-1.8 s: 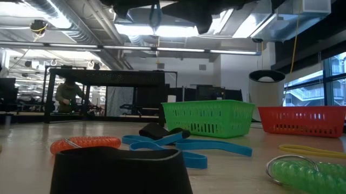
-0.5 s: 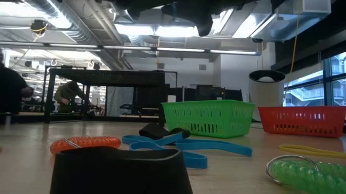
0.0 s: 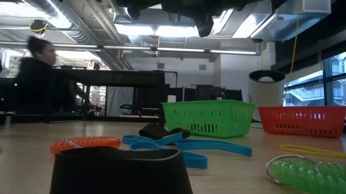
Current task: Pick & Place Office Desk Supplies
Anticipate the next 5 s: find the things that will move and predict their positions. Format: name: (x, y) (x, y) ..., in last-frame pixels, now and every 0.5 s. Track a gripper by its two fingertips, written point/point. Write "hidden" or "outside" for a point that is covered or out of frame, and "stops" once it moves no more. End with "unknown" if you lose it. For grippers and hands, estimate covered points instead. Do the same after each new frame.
blue rubber band: (174, 12) (198, 60) hidden hidden hidden hidden hidden hidden hidden hidden hidden
robot's left gripper: outside (160, 37)/(161, 30) (155, 46)/(155, 40) (154, 46)/(154, 39) (152, 48)/(152, 42) (151, 50)/(151, 44) (151, 50)/(151, 45) (150, 52)/(150, 47) (150, 52)/(150, 47) (136, 67)/(136, 63) (139, 59)/(139, 55)
robot's right gripper: (162, 7)/(162, 8) (182, 58)/(182, 58) (197, 99)/(197, 99) (197, 107)/(198, 108) (195, 105)/(200, 109) (200, 91)/(201, 98) (191, 78)/(188, 85) (214, 70)/(214, 76) (285, 77)/(287, 86) outside outside

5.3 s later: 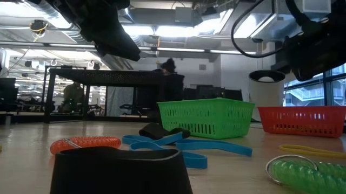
blue rubber band: hidden hidden (276, 77) (243, 62) (205, 45) (190, 63) (188, 92) (189, 95) (192, 93) (201, 85) hidden
robot's right gripper: outside outside (299, 82)/(299, 82) (219, 17)/(219, 17) (200, 27)/(200, 27) (194, 68)/(194, 68) (194, 95)/(194, 95) (192, 99)/(196, 100) (202, 90)/(211, 94) (205, 85)/(213, 89) (213, 93)/(221, 97)

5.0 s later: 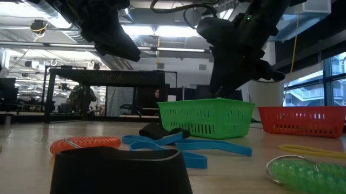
yellow rubber band: (315, 151) (315, 151) (315, 151) (316, 151) (316, 151) (287, 105) (250, 46) (222, 6) (211, 19) (207, 74) (205, 94)
green plastic basket: (206, 118) (211, 118) (215, 118) stops
robot's right gripper: (212, 93)/(221, 97) (268, 82)/(272, 93) (325, 134)/(323, 139) (321, 167)/(302, 157) (314, 166)/(307, 161) (301, 146)/(301, 146) (225, 15)/(225, 15) outside outside (194, 59)/(195, 59) (204, 90)/(204, 90)

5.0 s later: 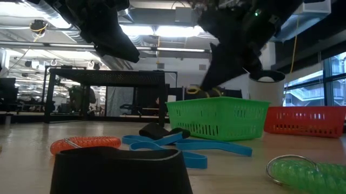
green plastic basket: (217, 119) (217, 119) (217, 119) (217, 119) (217, 119) (209, 118) (204, 118) stops
orange spiral wrist keychain: (85, 145) (85, 145) (85, 145) (85, 145) (85, 145) (85, 145) (85, 145) (85, 145) (85, 145) (89, 143) (106, 112)
robot's left gripper: (138, 61)/(138, 57) (138, 61)/(138, 57) (138, 61)/(138, 57) (138, 61)/(138, 57) (138, 61)/(138, 58) (138, 61)/(138, 57) (138, 61)/(138, 57) (141, 63)/(140, 59) (118, 120)/(104, 116) (112, 143)/(94, 148) (98, 150)/(95, 151)
robot's right gripper: (204, 90)/(204, 90) (206, 100)/(210, 101) (206, 103)/(215, 105) (221, 86)/(228, 92) (277, 82)/(273, 92) (264, 115)/(263, 116) (275, 113)/(274, 113) (248, 78)/(250, 78) (235, 65)/(237, 65) stops

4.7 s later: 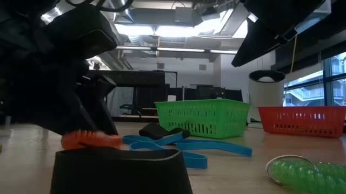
orange spiral wrist keychain: (91, 142) (115, 91) (140, 41) (154, 29) (150, 18) (144, 11) (140, 9) (138, 7) (138, 7) (144, 16) (179, 53)
robot's left gripper: (109, 150)/(95, 158) (112, 115)/(109, 115) (148, 12)/(149, 12) (163, 26)/(164, 26) (160, 6)/(160, 6) (158, 1)/(158, 1) (155, 1)/(155, 2) outside outside outside (142, 1)/(146, 3)
robot's right gripper: (234, 65)/(237, 65) (234, 65)/(237, 65) (214, 48)/(219, 50) (164, 24)/(168, 31) (156, 11)/(159, 20) (149, 2)/(152, 10) outside/(147, 6) outside/(146, 6) outside/(144, 7) (144, 4)/(145, 5) (176, 40)/(176, 40)

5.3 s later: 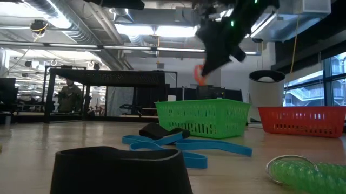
orange spiral wrist keychain: (201, 75) (207, 100) hidden hidden hidden hidden hidden hidden hidden hidden hidden
yellow rubber band: hidden hidden hidden hidden hidden hidden hidden hidden (59, 88) (117, 45) (165, 11)
robot's left gripper: (137, 4)/(143, 7) (137, 5)/(143, 8) (137, 5)/(143, 8) (145, 5)/(149, 4) (121, 60)/(114, 48) outside outside outside (100, 41)/(100, 41) outside outside
robot's right gripper: (203, 76)/(203, 76) (211, 101)/(212, 101) (211, 108)/(215, 106) (215, 95)/(222, 96) (217, 59)/(223, 61) (216, 55)/(222, 56) (216, 55)/(222, 56) (215, 55)/(222, 56) (213, 54)/(220, 56) (195, 29)/(201, 35) (168, 5)/(171, 12)

